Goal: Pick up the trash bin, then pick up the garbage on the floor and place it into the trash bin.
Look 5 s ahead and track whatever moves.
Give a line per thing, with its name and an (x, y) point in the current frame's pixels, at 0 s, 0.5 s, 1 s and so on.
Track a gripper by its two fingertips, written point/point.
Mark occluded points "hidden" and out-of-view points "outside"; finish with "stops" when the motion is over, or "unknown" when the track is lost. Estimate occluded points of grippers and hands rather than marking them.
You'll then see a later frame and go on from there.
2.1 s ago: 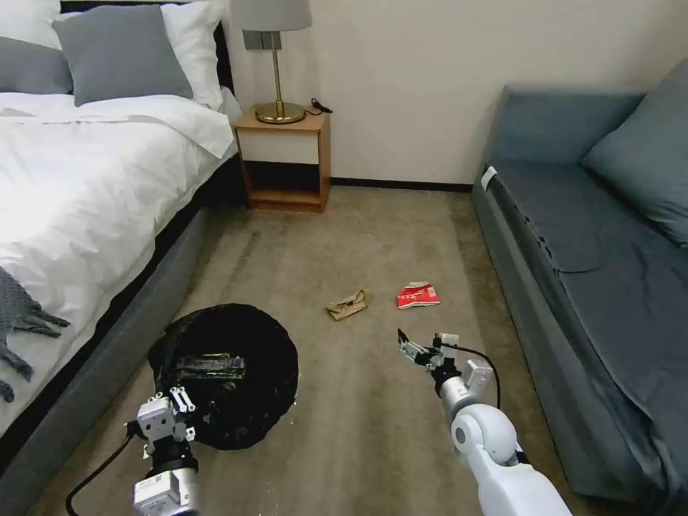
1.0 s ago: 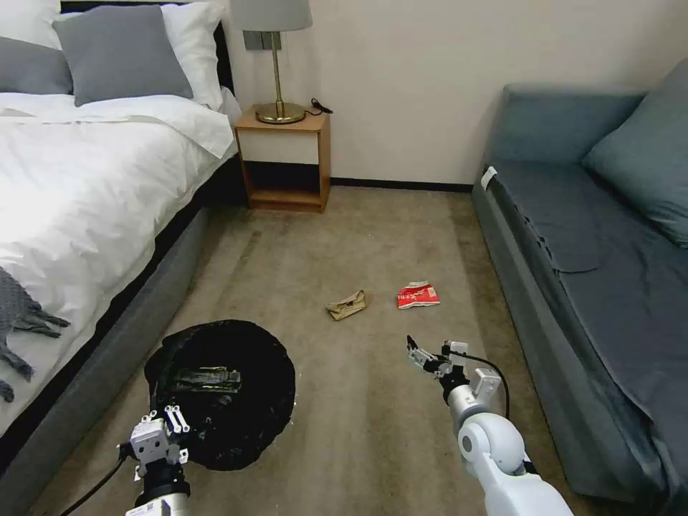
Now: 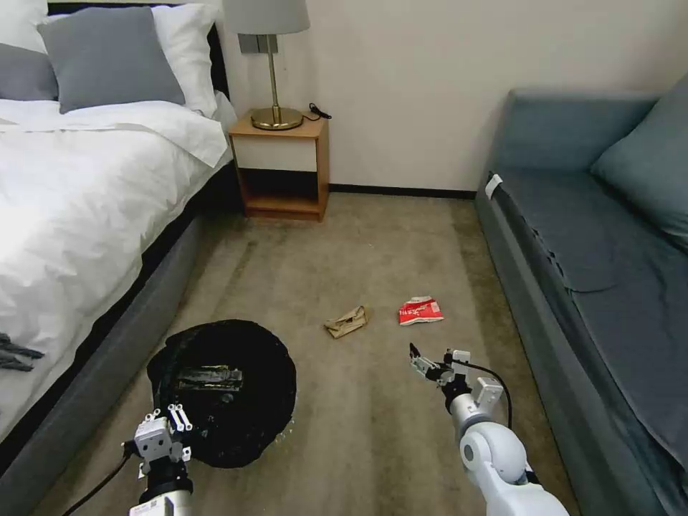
black-lined trash bin: (222, 393) (223, 391) (224, 391) (225, 388) (227, 385) (230, 383) (231, 368) (201, 363) (201, 367) (209, 372) (217, 379)
crumpled brown paper bag: (346, 322) (347, 335) (350, 352) (351, 376) (353, 401) (354, 420) (355, 438) stops
red and white wrapper: (419, 312) (424, 324) (429, 341) (434, 364) (440, 388) (445, 406) (451, 422) stops
robot's left gripper: (165, 386)/(167, 385) (167, 381)/(169, 381) (168, 383)/(170, 383) (173, 381)/(175, 380) (172, 377)/(174, 376) (176, 373)/(178, 373) (175, 356)/(177, 355) (144, 351)/(147, 351) (148, 353)/(150, 353) (157, 354)/(159, 354) (167, 361)/(169, 361)
robot's right gripper: (448, 352)/(412, 347) (447, 351)/(411, 346) (443, 354)/(408, 349) (444, 353)/(409, 348) (439, 351)/(404, 347) (438, 351)/(403, 346) (426, 338)/(391, 337) (392, 324)/(359, 338) (374, 340)/(347, 362) (357, 391)/(339, 424) (364, 413)/(349, 450)

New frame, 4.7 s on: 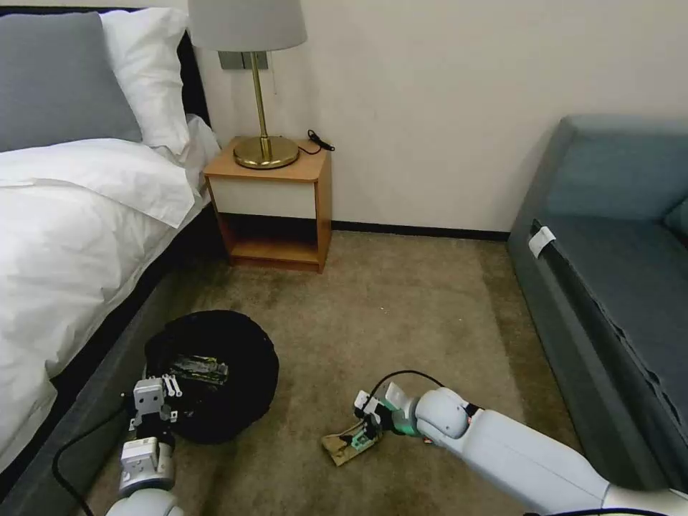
black-lined trash bin: (212, 376) (220, 380) (226, 384) (226, 386) (223, 387) (225, 386) (230, 384) (232, 384) (233, 377) (238, 369) (241, 368)
crumpled brown paper bag: (355, 438) (355, 438) (355, 438) (356, 436) (361, 421) (367, 376) (348, 323) (307, 292) (258, 315) (242, 343) (238, 356)
robot's left gripper: (162, 359)/(164, 358) (172, 363)/(174, 362) (175, 366)/(178, 366) (176, 369)/(178, 369) (169, 367)/(172, 367) (172, 372)/(174, 372) (181, 369)/(183, 368) (183, 375)/(185, 375) (183, 367)/(185, 367) (189, 354)/(191, 354) (193, 356)/(195, 356)
robot's right gripper: (360, 403)/(343, 439) (366, 417)/(351, 454) (369, 416)/(356, 452) (370, 425)/(363, 442) (369, 424)/(369, 424) (381, 392)/(381, 392) (359, 329)/(359, 329) (318, 295)/(318, 295) (253, 331)/(253, 331) (247, 358)/(247, 358) (247, 369)/(244, 371)

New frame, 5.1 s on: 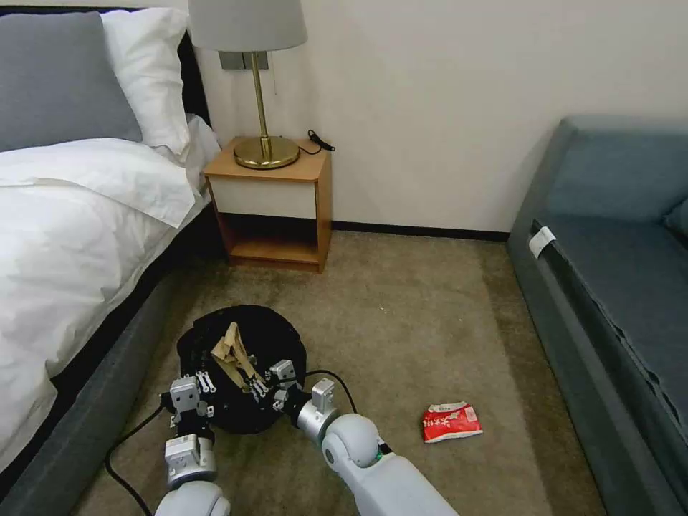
black-lined trash bin: (242, 369) (242, 371) (241, 371) (237, 374) (233, 375) (237, 375) (240, 379) (244, 383) (246, 386) (249, 388) (251, 389)
crumpled brown paper bag: (237, 358) (242, 367) (258, 371) (260, 373) (257, 375) (259, 376) (263, 381) (266, 385) (269, 388) stops
robot's left gripper: (193, 356)/(195, 356) (194, 358)/(196, 357) (193, 358)/(195, 357) (189, 359)/(191, 358) (180, 358)/(182, 357) (192, 356)/(194, 356) (198, 359)/(200, 359) (200, 362)/(202, 362) (202, 366)/(204, 366) stops
robot's right gripper: (248, 369)/(243, 372) (268, 359)/(241, 375) (307, 338)/(273, 356) (326, 333)/(292, 348) (393, 348)/(362, 363) (414, 385)/(385, 403) (435, 391)/(409, 417) (447, 403)/(425, 433) (451, 403)/(430, 432) (450, 389)/(428, 417) (457, 394)/(435, 422)

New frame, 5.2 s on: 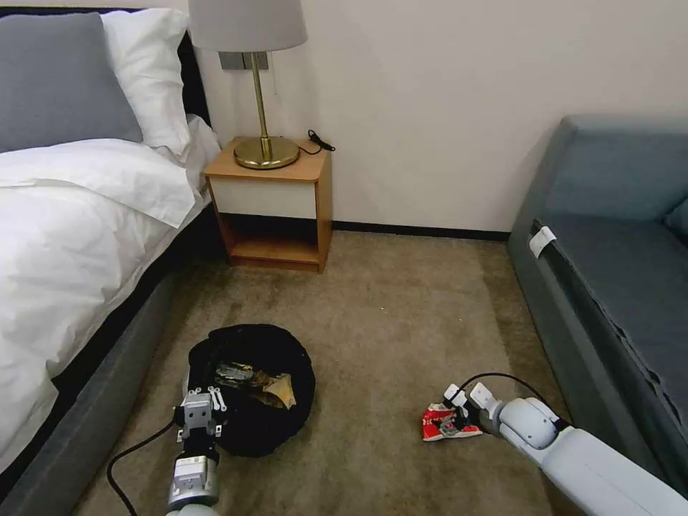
black-lined trash bin: (252, 390) (252, 391) (253, 392) (254, 392) (253, 391) (255, 387) (262, 381) (267, 378) (267, 384) (267, 389) (266, 390)
crumpled brown paper bag: (273, 390) (274, 391) (274, 391) (275, 391) (275, 390) (278, 386) (285, 379) (292, 375) (293, 381) (295, 386) (294, 387)
red and white wrapper: (451, 422) (450, 423) (449, 423) (448, 424) (444, 410) (429, 371) (390, 329) (341, 319) (310, 345) (280, 370) (260, 384)
robot's left gripper: (207, 369)/(209, 369) (207, 370)/(209, 370) (210, 371)/(212, 370) (208, 372)/(210, 371) (207, 368)/(209, 368) (207, 366)/(209, 366) (219, 364)/(221, 364) (220, 359)/(222, 359) (228, 364)/(230, 364) (219, 375)/(221, 374) (214, 376)/(217, 375)
robot's right gripper: (456, 394)/(435, 422) (458, 400)/(438, 426) (454, 409)/(447, 419) (450, 415)/(450, 415) (447, 401)/(447, 401) (440, 372)/(440, 372) (401, 306)/(401, 306) (350, 318)/(350, 318) (306, 342)/(305, 342) (300, 363)/(295, 366) (322, 342)/(299, 359)

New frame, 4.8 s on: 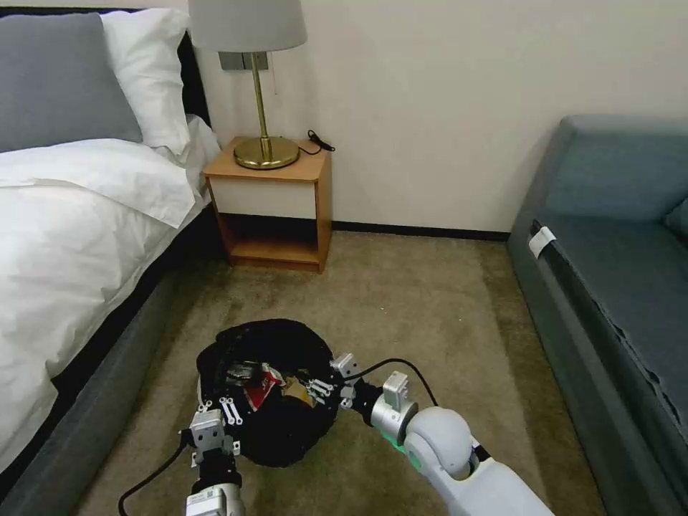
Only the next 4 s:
black-lined trash bin: (268, 392) (263, 386) (258, 380) (254, 371) (253, 350) (253, 329) (256, 320) (262, 326) (265, 326)
crumpled brown paper bag: (296, 389) (292, 383) (288, 377) (284, 367) (282, 345) (280, 322) (278, 313) (275, 323) (271, 332)
red and white wrapper: (261, 386) (258, 381) (254, 377) (252, 370) (252, 356) (252, 342) (254, 336) (257, 341) hidden
robot's left gripper: (217, 378)/(219, 378) (212, 371)/(214, 370) (208, 365)/(210, 364) (196, 365)/(198, 365) (198, 360)/(200, 359) (190, 338)/(191, 337) (212, 334)/(213, 332) (218, 340)/(222, 334) (208, 352)/(226, 328)
robot's right gripper: (310, 361)/(296, 374) (376, 305)/(341, 322) (437, 313)/(400, 321) (462, 331)/(426, 332) (480, 347)/(444, 346) (487, 355)/(451, 353) (495, 354)/(458, 350) stops

